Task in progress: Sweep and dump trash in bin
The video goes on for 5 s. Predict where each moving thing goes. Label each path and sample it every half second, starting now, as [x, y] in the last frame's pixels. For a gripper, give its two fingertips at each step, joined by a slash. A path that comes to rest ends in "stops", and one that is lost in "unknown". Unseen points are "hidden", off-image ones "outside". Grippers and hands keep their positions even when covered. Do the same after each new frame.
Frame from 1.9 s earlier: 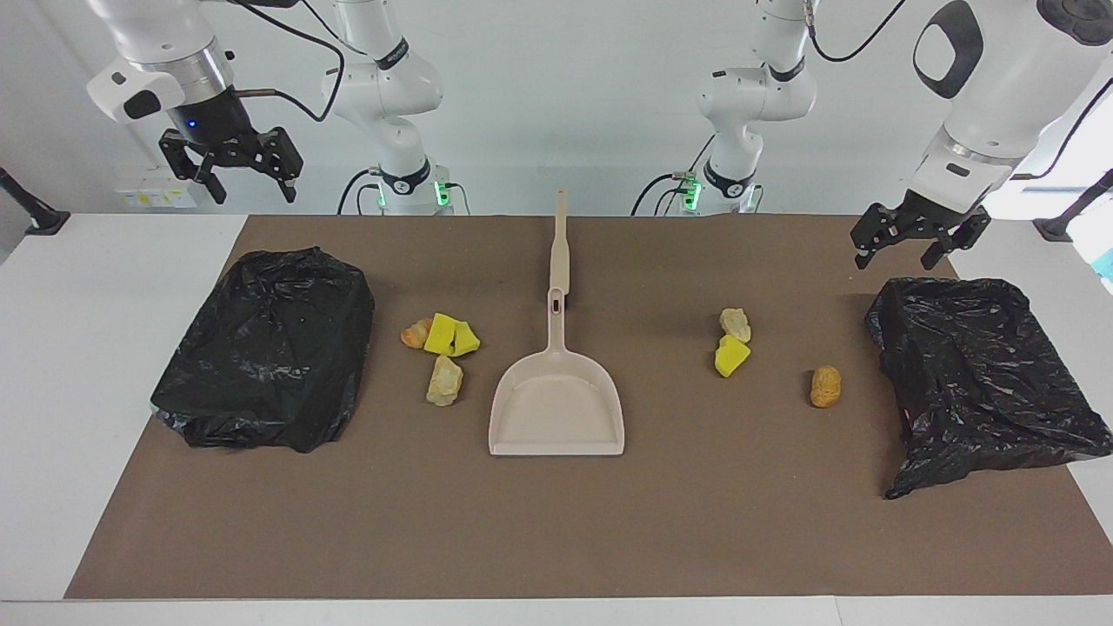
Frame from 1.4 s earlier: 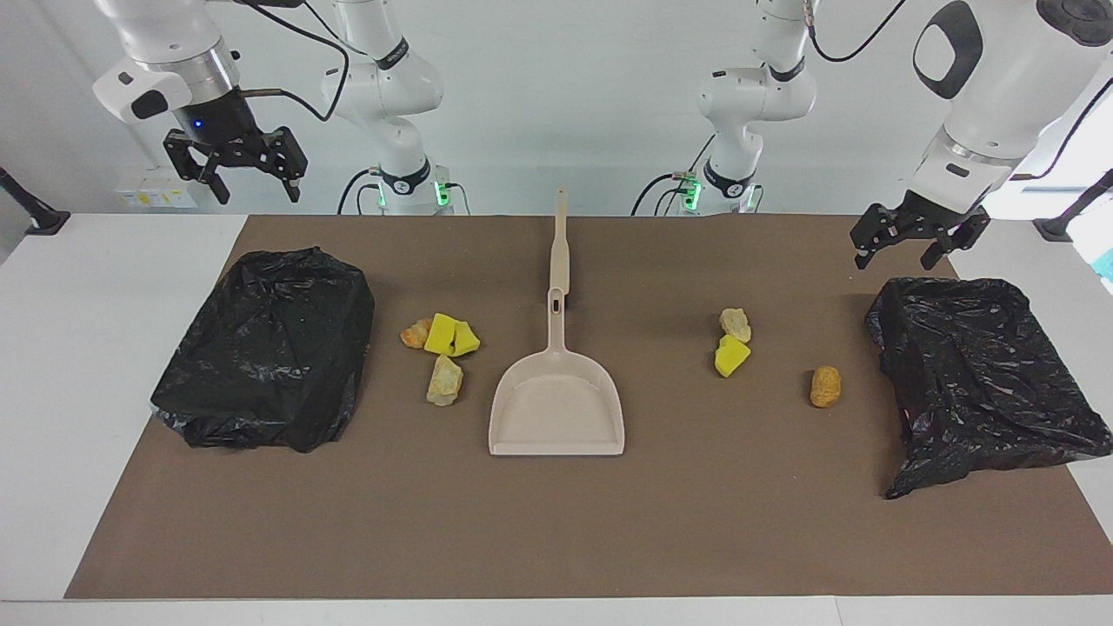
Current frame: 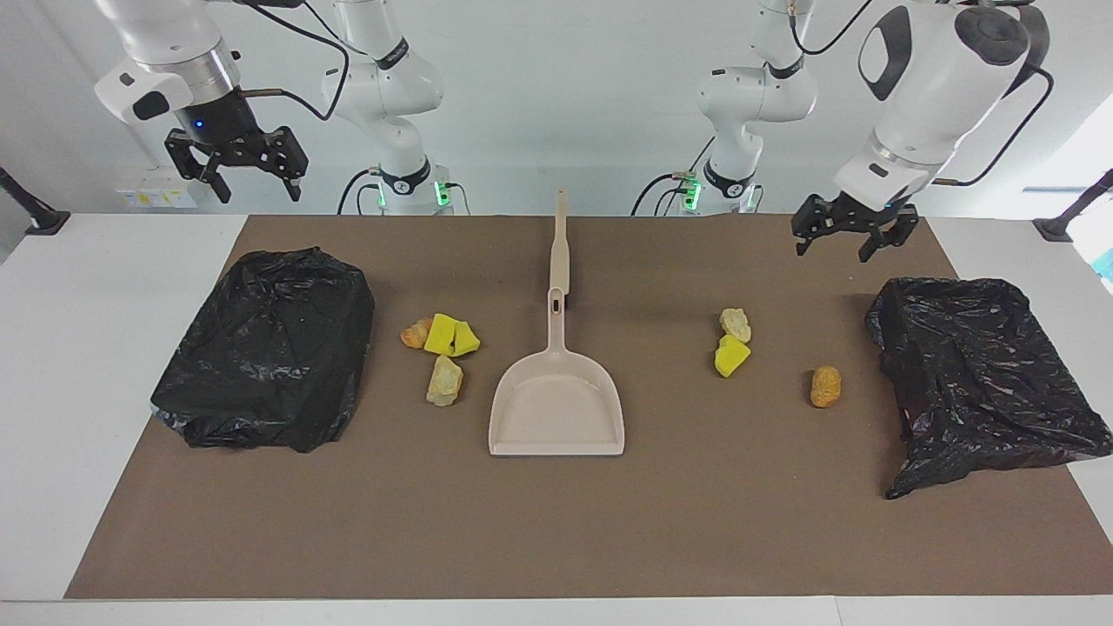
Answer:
beige hand brush: [560, 257] [560, 257] [560, 257] [560, 257] [560, 257] [560, 257] [560, 257] [567, 259] [631, 287] [740, 335] [804, 361]
robot's left gripper: [800, 251]/[858, 257] [695, 224]/[748, 232] [616, 222]/[664, 233] [565, 213]/[606, 223] [542, 207]/[581, 216] [537, 224]/[575, 231] [546, 227]/[570, 231] [573, 228]/[585, 229] [637, 262]/[649, 260] [720, 296]/[733, 293] [805, 325]/[819, 323]
robot's right gripper: [230, 198]/[294, 197] [271, 218]/[333, 214] [346, 270]/[404, 268] [367, 297]/[420, 296] [381, 297]/[433, 297] [382, 296]/[434, 296] [383, 296]/[434, 296] [390, 295]/[441, 295] [449, 303]/[502, 302] [518, 326]/[566, 329] [529, 322]/[575, 324]

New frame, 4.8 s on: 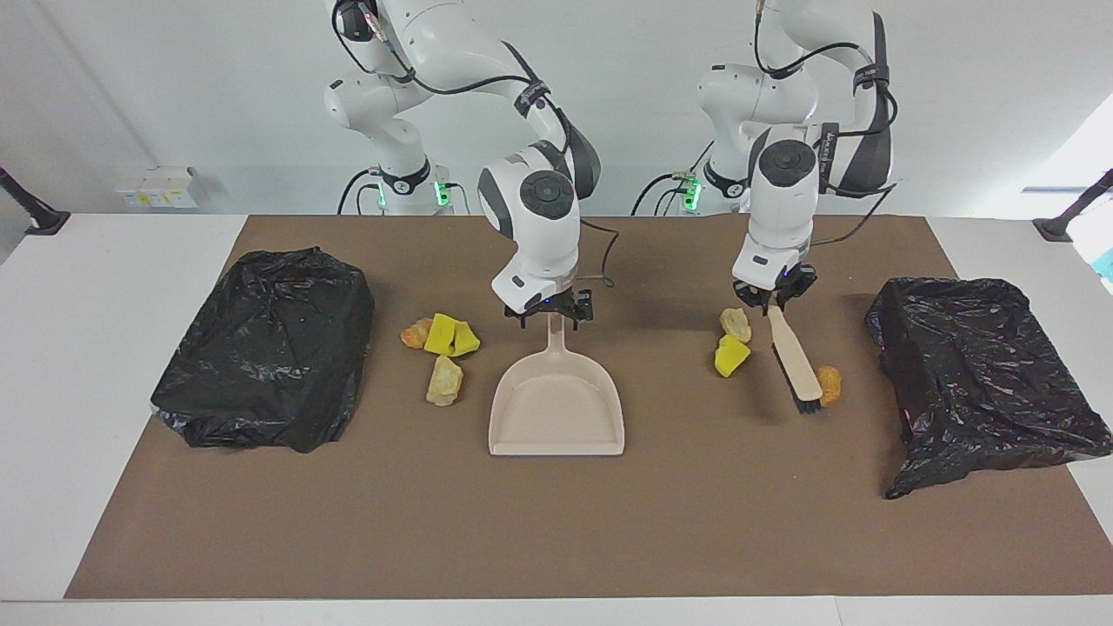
beige dustpan: [556, 396] [558, 396] [567, 392] [582, 385] [586, 358] [584, 335] [590, 326] stops
beige hand brush: [793, 356] [818, 366] [838, 368] [791, 352] [774, 336] [786, 323] [765, 313] [679, 311] [632, 296] [650, 305] [714, 332]
yellow and green sponge piece: [730, 356] [730, 356] [730, 356] [721, 355] [676, 345] [667, 343] [666, 343] [652, 337] [633, 334] [639, 343] [703, 372]
small pale pastry: [736, 323] [736, 323] [736, 323] [735, 323] [732, 321] [732, 320] [731, 320] [655, 318] [603, 318] [586, 315] [586, 315]
orange-brown nugget: [824, 386] [824, 386] [812, 382] [765, 367] [741, 356] [742, 356] [743, 356] [669, 362] [647, 360] [679, 360] [748, 379]
robot's left gripper: [763, 313]/[777, 310] [862, 329]/[877, 329] [834, 331]/[848, 333] [793, 316]/[806, 319] [772, 286]/[784, 289] [771, 280]/[783, 278] [731, 276]/[743, 275] [651, 275]/[663, 275] [599, 251]/[610, 253] [637, 268]/[649, 268] [696, 294]/[708, 294]
robot's right gripper: [526, 325]/[573, 327] [533, 323]/[567, 324] [549, 322]/[565, 320] [529, 317]/[543, 311] [512, 311]/[520, 299] [507, 317]/[512, 305] [521, 310]/[525, 298] stops

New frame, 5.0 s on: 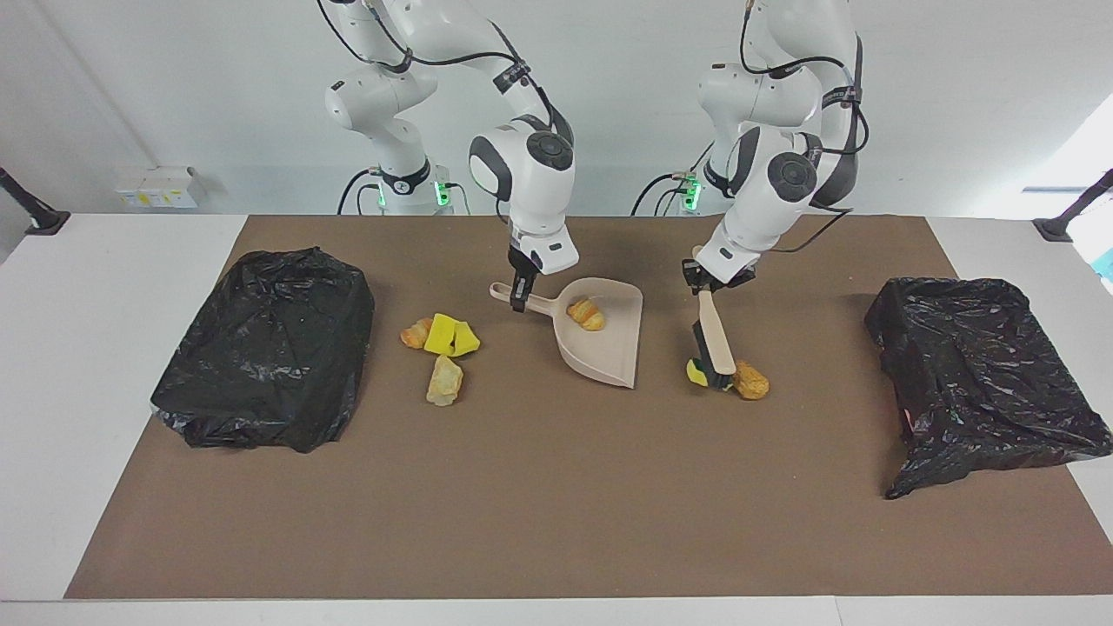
beige dustpan: [593, 325] [593, 326] [593, 327] [589, 329] [588, 330] [588, 330] [564, 327] [499, 310] [353, 290] [237, 283] [238, 285]
beige hand brush: [713, 332] [749, 348] [784, 363] [744, 357] [676, 332] [676, 329] [691, 332] [660, 311] [617, 275] [603, 268] [602, 266]
yellow and green sponge piece: [703, 372] [702, 376] [701, 379] [682, 378] [613, 348] [569, 327] [546, 323] [479, 305] [332, 283] [217, 277] [223, 278]
small pale pastry: [586, 315] [586, 315] [586, 315] [584, 316] [583, 315] [583, 316] [561, 313] [500, 294] [362, 271] [245, 268] [245, 269]
orange-brown nugget: [748, 379] [748, 379] [748, 379] [717, 374] [645, 355] [603, 344] [578, 342] [512, 326] [362, 306] [254, 304] [259, 306]
robot's left gripper: [696, 293]/[708, 294] [718, 290]/[730, 291] [763, 322]/[775, 321] [703, 311]/[715, 312] [638, 276]/[649, 280] [677, 292]/[689, 294] [681, 292]/[693, 292] [625, 262]/[636, 262] [592, 237]/[603, 236] [588, 242]/[613, 239] [606, 272]/[646, 266]
robot's right gripper: [519, 310]/[523, 299] [519, 310]/[522, 299] [518, 310]/[522, 299] [514, 306]/[519, 295] [514, 306]/[519, 295] [514, 306]/[519, 295] [486, 296]/[495, 285] [357, 260]/[369, 249] [202, 237]/[217, 226] [142, 233]/[157, 222] [139, 238]/[151, 226]

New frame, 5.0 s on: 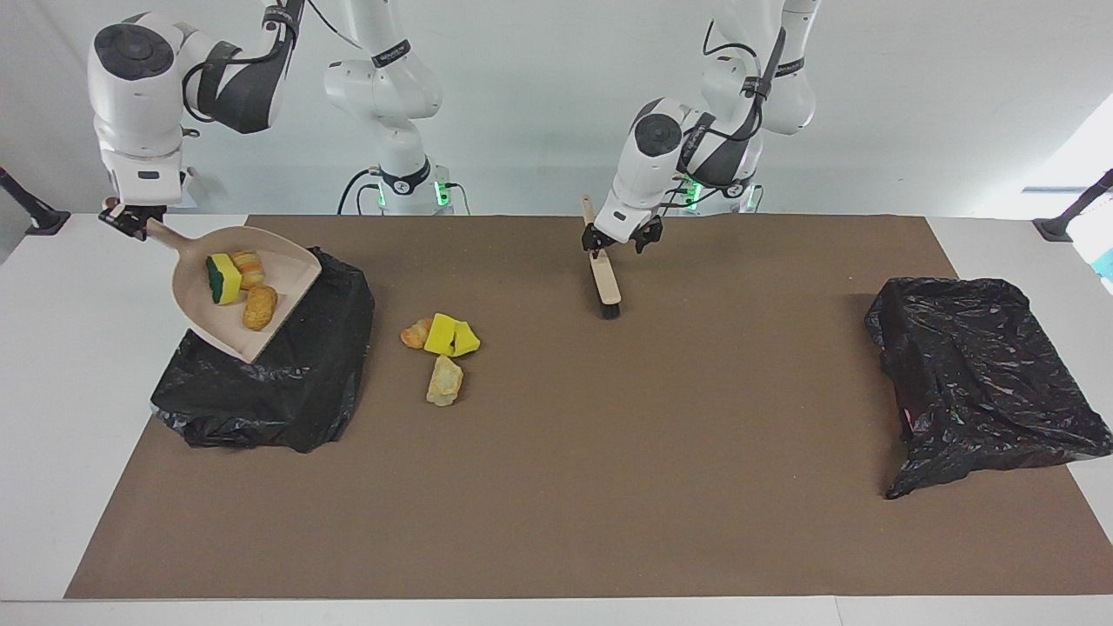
beige dustpan: [238, 285] [239, 281] [232, 277] [215, 273] [237, 276] [319, 292] [408, 315] [525, 376] [592, 423] [606, 431] [610, 431]
yellow and green sponge piece: [223, 278] [247, 277] [262, 279] [273, 288] stops
small pale pastry: [245, 270] [261, 268] [282, 273] [304, 280] stops
orange-brown nugget: [259, 306] [273, 303] [288, 311] [302, 319] [306, 318] hidden [306, 318] stops
robot's left gripper: [605, 271]/[646, 266] [672, 316]/[716, 312] [752, 322]/[802, 322] [818, 280]/[875, 280] [852, 269]/[910, 268] [858, 260]/[917, 259] stops
robot's right gripper: [139, 238]/[151, 226] [134, 241]/[144, 227] [129, 240]/[137, 226] [110, 235]/[116, 220] [89, 203]/[100, 188] [220, 209]/[238, 200] [373, 229]/[392, 225] [521, 296]/[539, 294] [586, 350]/[602, 351] [594, 352]/[610, 352] [583, 350]/[622, 347]

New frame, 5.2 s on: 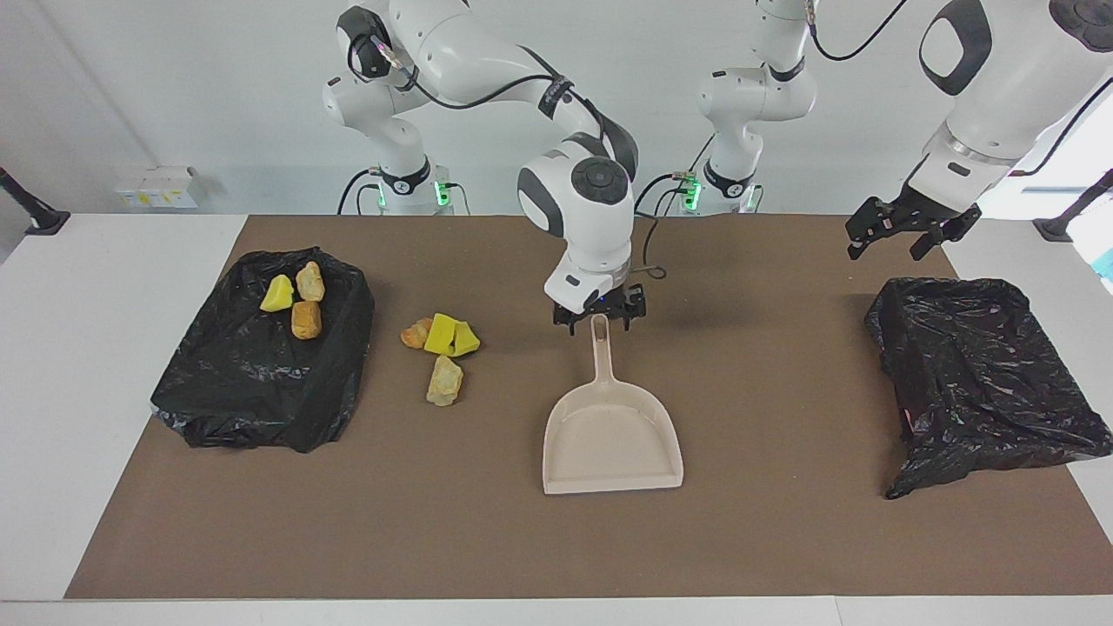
beige dustpan: [610, 431] [610, 431] [610, 431] [610, 431] [610, 431] [610, 431] [610, 431] [610, 431] [617, 435] [629, 409] [614, 373]
beige hand brush: [602, 266] [602, 266] [602, 266] [602, 266] [599, 263] [595, 257] [551, 266] [482, 280] [395, 317] [411, 320] [452, 311]
small golden croissant: [417, 332] [417, 332] [417, 332] [417, 332] [417, 332] [417, 332] [417, 332] [417, 332] [417, 332] [422, 331] [452, 325]
yellow sponge block: [442, 334] [442, 334] [442, 334] [442, 334] [442, 334] [442, 334] [442, 334] [442, 334] [442, 334] [447, 333] [478, 329]
yellow sponge wedge: [464, 339] [464, 339] [464, 339] [464, 339] [464, 339] [464, 339] [464, 339] [464, 339] [464, 339] [470, 338] [501, 332]
robot's left gripper: [856, 255]/[914, 255] [841, 270]/[899, 272] [781, 286]/[841, 293] [712, 308]/[769, 320] [618, 338]/[670, 345] [585, 341]/[635, 346] [576, 349]/[621, 351] [581, 348]/[605, 349] [612, 350]/[629, 352] [675, 330]/[690, 340] [688, 321]/[696, 335]
robot's right gripper: [575, 336]/[624, 332] [567, 248]/[614, 238] [570, 224]/[609, 212] [571, 232]/[608, 221] [584, 230]/[596, 227] [571, 217]/[583, 214] [510, 201]/[523, 201] [417, 267]/[431, 268] [393, 263]/[407, 263] [406, 267]/[419, 267] [451, 259]/[463, 259]

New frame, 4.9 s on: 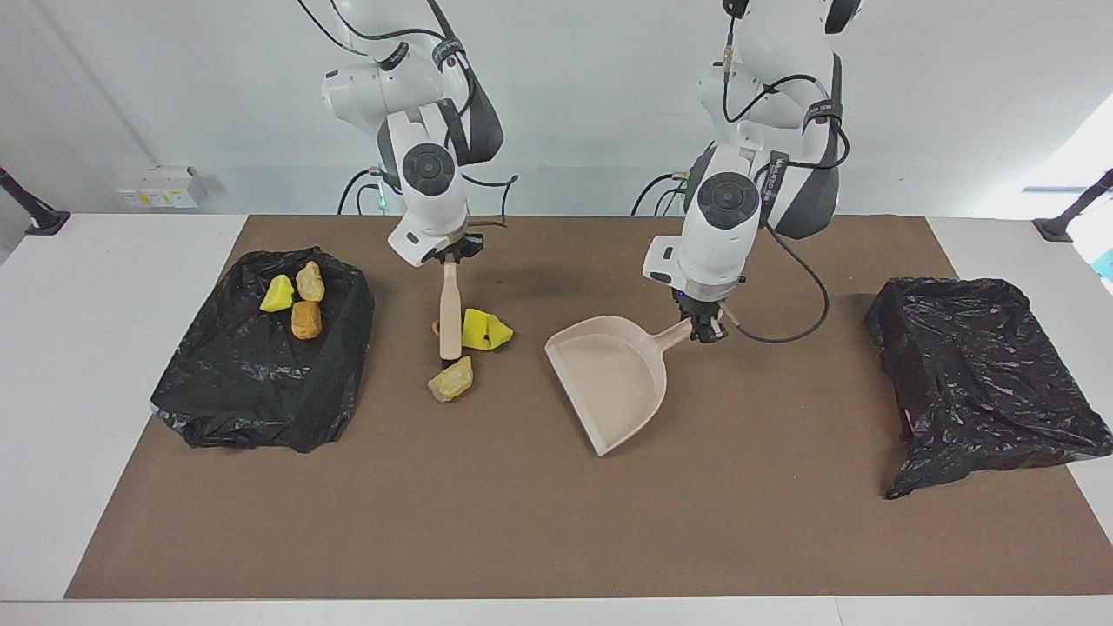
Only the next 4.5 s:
beige dustpan: [614, 376] [609, 355] [589, 326] [581, 319] [574, 309] [574, 310] [572, 326] [572, 330] [577, 333] [583, 336]
beige hand brush: [450, 311] [458, 309] [443, 310] [459, 312] [531, 306] [537, 307] [445, 366] [438, 383] [482, 351] [531, 314]
small golden croissant: [449, 325] [466, 324] [475, 325] [482, 324] [527, 320] [548, 324] [557, 342] stops
yellow sponge block: [475, 329] [493, 329] [497, 329] [505, 327] [558, 318] [571, 325] [584, 341] [590, 344] [593, 349] [597, 355]
yellow sponge wedge: [497, 332] [516, 332] [522, 334] [529, 332] [579, 320] [591, 320] [599, 331] stops
pale bread chunk: [450, 379] [454, 381] [454, 380] [454, 377] [454, 388] [463, 379] [461, 381] [461, 381] [511, 366] [569, 349]
robot's left gripper: [686, 323]/[695, 337] [668, 301]/[673, 315] [659, 293]/[663, 306] [650, 284]/[653, 296] [643, 286]/[646, 298] [643, 291]/[647, 303] [644, 294]/[649, 305] [643, 291]/[650, 302] [643, 290]/[650, 302] [651, 302]/[657, 314]
robot's right gripper: [446, 260]/[458, 260] [437, 256]/[450, 256] [438, 259]/[451, 259] [476, 265]/[489, 265] [520, 259]/[532, 257] [481, 263]/[495, 261] [405, 322]/[418, 319] [429, 320]/[442, 317] [502, 283]/[513, 277] [513, 265]/[525, 260]

